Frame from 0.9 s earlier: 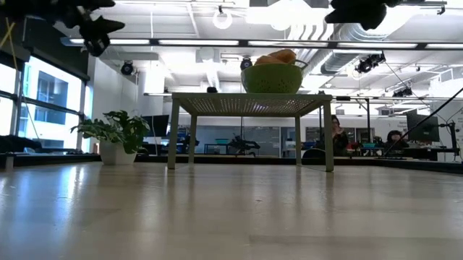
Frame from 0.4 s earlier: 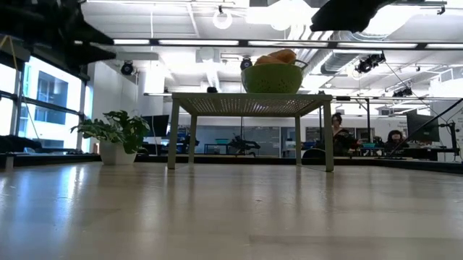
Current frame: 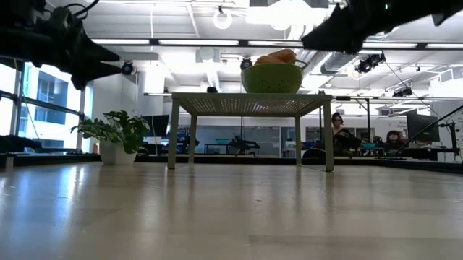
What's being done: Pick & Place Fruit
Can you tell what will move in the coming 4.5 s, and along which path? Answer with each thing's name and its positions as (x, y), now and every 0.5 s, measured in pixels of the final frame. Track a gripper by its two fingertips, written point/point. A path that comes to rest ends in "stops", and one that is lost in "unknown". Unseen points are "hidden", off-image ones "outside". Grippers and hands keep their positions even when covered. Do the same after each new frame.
robot's left gripper: (121, 69)/(119, 58) (122, 88)/(122, 80) (122, 93)/(122, 85) (121, 96)/(122, 90) stops
robot's right gripper: (301, 39)/(303, 45) (305, 70)/(306, 76) (325, 78)/(327, 85) (339, 77)/(339, 87) (338, 81)/(339, 91) stops

